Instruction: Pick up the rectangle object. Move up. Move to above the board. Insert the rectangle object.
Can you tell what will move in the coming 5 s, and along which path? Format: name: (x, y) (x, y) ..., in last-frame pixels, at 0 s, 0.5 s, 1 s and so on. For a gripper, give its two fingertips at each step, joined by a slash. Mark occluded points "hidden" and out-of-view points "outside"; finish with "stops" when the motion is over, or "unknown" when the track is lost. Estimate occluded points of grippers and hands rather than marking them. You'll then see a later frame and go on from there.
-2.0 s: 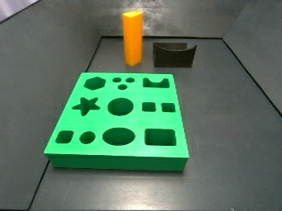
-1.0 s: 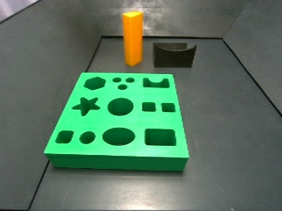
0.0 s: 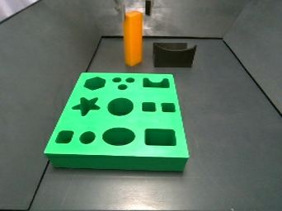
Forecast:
orange rectangular block: (133, 38) (133, 38) (134, 37) (134, 39) (134, 31) (133, 20) (133, 13) (133, 5) (136, 2) (136, 11) (140, 37)
gripper: (148, 17)/(125, 22) (141, 22)/(131, 24) (142, 20)/(132, 23) (142, 22)/(132, 24) (143, 13)/(132, 16) outside outside outside outside outside (153, 4)/(122, 3)

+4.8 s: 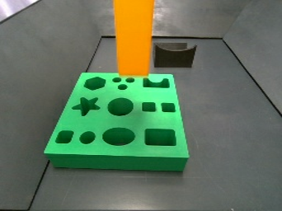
orange rectangular block: (134, 26) (149, 55) (167, 75) (177, 85) (177, 89) (175, 90) (172, 93) (170, 95) stops
gripper: outside (165, 34)/(134, 34) (190, 56)/(158, 56) (198, 64)/(166, 64) (198, 69)/(166, 69) (195, 71)/(163, 70) (193, 73)/(161, 72) (189, 78)/(159, 77) stops

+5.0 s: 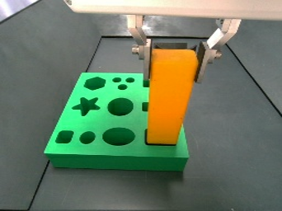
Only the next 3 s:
orange rectangular block: (169, 96) (166, 96) (166, 97) (166, 97) (166, 99) (166, 107) (165, 118)
gripper: (189, 78)/(158, 77) (186, 80)/(155, 78) (186, 81)/(155, 80) (186, 81)/(155, 80) (187, 83)/(155, 82) (185, 88)/(154, 87) (181, 112)/(154, 111)

